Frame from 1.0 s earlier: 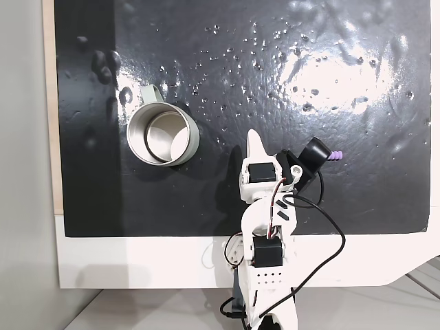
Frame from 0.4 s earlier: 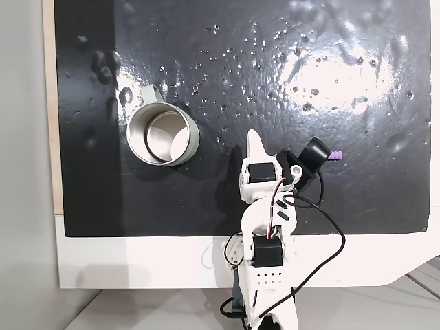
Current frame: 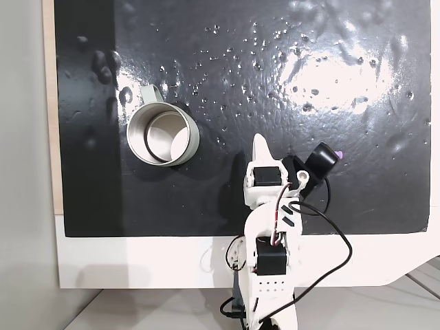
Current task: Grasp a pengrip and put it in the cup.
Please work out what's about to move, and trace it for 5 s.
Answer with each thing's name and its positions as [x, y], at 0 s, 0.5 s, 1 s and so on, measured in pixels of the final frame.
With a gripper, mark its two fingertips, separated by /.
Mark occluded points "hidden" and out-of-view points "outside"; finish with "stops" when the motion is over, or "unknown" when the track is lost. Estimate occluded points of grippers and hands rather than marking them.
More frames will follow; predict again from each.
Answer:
purple pen grip: [329, 156] [329, 156] [329, 156] [329, 156] [329, 156] [329, 156] [329, 156] [329, 157] [331, 164] [331, 165] [282, 141]
gripper: [264, 137]/[264, 137] [290, 147]/[290, 147] [341, 165]/[341, 165] [349, 172]/[352, 139] [350, 175]/[351, 140] [340, 173]/[340, 143] [335, 171]/[335, 145] [333, 169]/[333, 161] [335, 167]/[335, 166] [345, 175]/[345, 174] [298, 143]/[298, 142]

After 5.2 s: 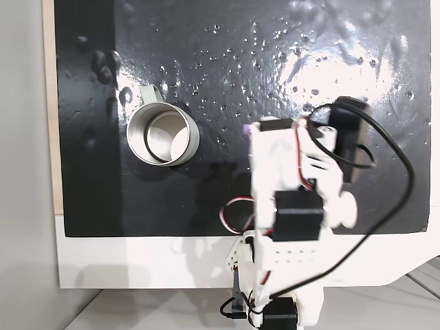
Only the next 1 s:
gripper: [268, 132]/[268, 130] [201, 108]/[201, 107] [161, 126]/[160, 125]

